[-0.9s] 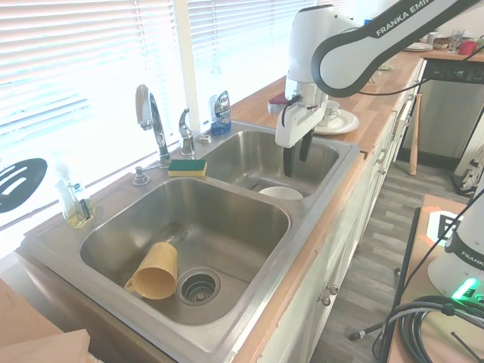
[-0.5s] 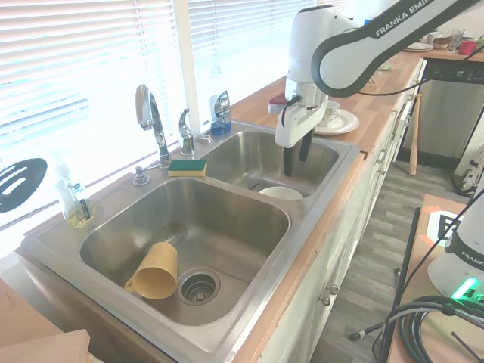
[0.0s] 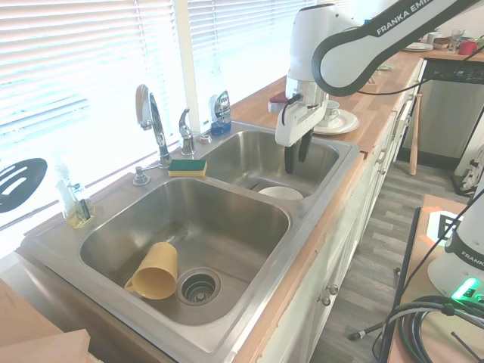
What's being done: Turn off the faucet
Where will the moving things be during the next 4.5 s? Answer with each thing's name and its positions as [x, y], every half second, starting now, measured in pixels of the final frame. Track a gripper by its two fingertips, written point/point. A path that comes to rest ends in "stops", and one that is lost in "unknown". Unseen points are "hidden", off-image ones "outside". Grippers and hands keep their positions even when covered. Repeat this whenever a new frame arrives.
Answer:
robot gripper with black fingers: [290, 174]/[301, 162] [292, 169]/[299, 164] [256, 145]/[258, 143] [207, 118]/[209, 117] [186, 105]/[187, 104] [187, 111]/[188, 110] [191, 121]/[193, 121] [196, 131]/[198, 131] [209, 142]/[212, 142] [254, 150]/[256, 149]

